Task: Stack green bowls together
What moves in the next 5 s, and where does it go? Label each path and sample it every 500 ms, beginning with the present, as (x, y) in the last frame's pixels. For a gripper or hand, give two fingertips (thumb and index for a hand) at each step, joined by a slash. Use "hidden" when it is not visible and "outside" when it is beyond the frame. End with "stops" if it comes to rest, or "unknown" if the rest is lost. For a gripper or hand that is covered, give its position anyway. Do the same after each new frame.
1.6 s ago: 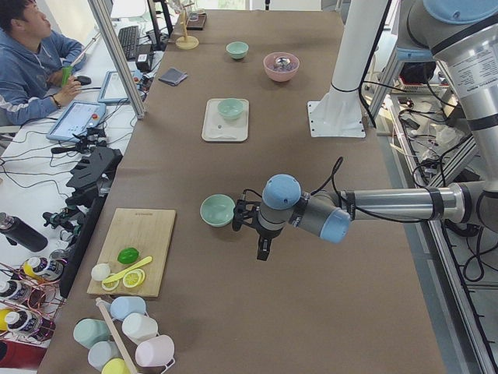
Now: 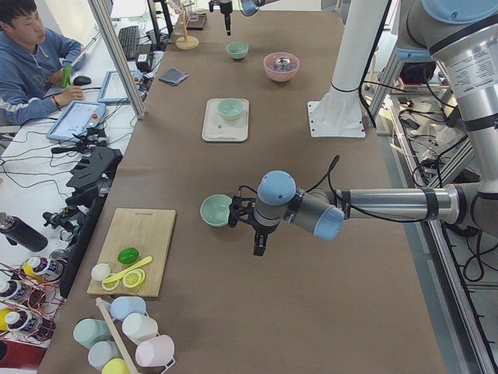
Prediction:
green bowl: (217, 210) (217, 210) (217, 210) (217, 211) (217, 211) (216, 206) (215, 179) (215, 152) (217, 127) (226, 110) (229, 103)
green bowl: (237, 51) (237, 51) (237, 51) (235, 53) (231, 57) (228, 62) (230, 74) (231, 85) (232, 94) (232, 97) hidden
hand on the left: (79, 87)/(83, 92) (78, 86)/(83, 91) (77, 85)/(83, 91) (63, 72)/(68, 73) (44, 54)/(48, 50) (29, 39)/(34, 32) (33, 39)/(38, 35) (37, 39)/(42, 37) (41, 40)/(47, 41) (44, 41)/(52, 46) (44, 41)/(54, 46)
robot's left gripper: (257, 249)/(261, 224) (257, 250)/(261, 224) (256, 249)/(260, 223) (244, 235)/(246, 212) (222, 228)/(224, 209) (213, 230)/(215, 214) (215, 223)/(215, 222) (212, 181)/(212, 180) (226, 137)/(226, 136) (235, 117)/(235, 116) (236, 109)/(236, 108)
robot's right gripper: (229, 38)/(229, 32) (233, 45)/(234, 39) (237, 46)/(237, 44) (235, 45)/(235, 45) (230, 50)/(230, 50) (232, 57)/(232, 57) (236, 69)/(237, 68) (240, 81)/(240, 81) (235, 90)/(235, 90) (234, 94)/(235, 94) (233, 96)/(234, 94)

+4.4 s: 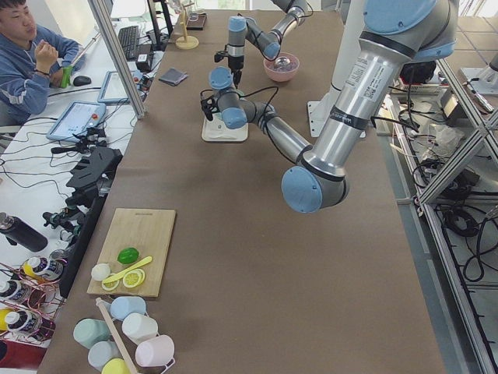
green bowl: (225, 111) (228, 105) (230, 101) (231, 99) (232, 98) (231, 101) stops
green bowl: (232, 97) hidden hidden hidden (230, 107) stops
hand on the left: (44, 41)/(52, 46) (44, 41)/(54, 46) (45, 41)/(54, 46) (45, 41)/(54, 47) (47, 44)/(56, 50) (55, 52)/(63, 59) (62, 59)/(69, 67) (62, 59)/(69, 66) (56, 55)/(62, 60) (35, 44)/(41, 45) (16, 34)/(23, 31)
robot's left gripper: (234, 120)/(234, 119) (236, 112)/(236, 111) (238, 103)/(238, 102) (240, 103)/(240, 102) (236, 103)/(236, 102) (234, 106)/(233, 103) (231, 120)/(226, 105) (225, 177)/(228, 158) (237, 237)/(246, 215) (250, 259)/(258, 235) (259, 265)/(264, 239)
robot's right gripper: (234, 93)/(235, 93) (234, 96)/(234, 95) (227, 81)/(233, 77) (226, 56)/(232, 52) (228, 50)/(234, 47) (229, 49)/(235, 45) (233, 44)/(238, 41) (239, 34)/(241, 30) (246, 21)/(245, 15) (249, 17)/(248, 10) (253, 17)/(251, 11)

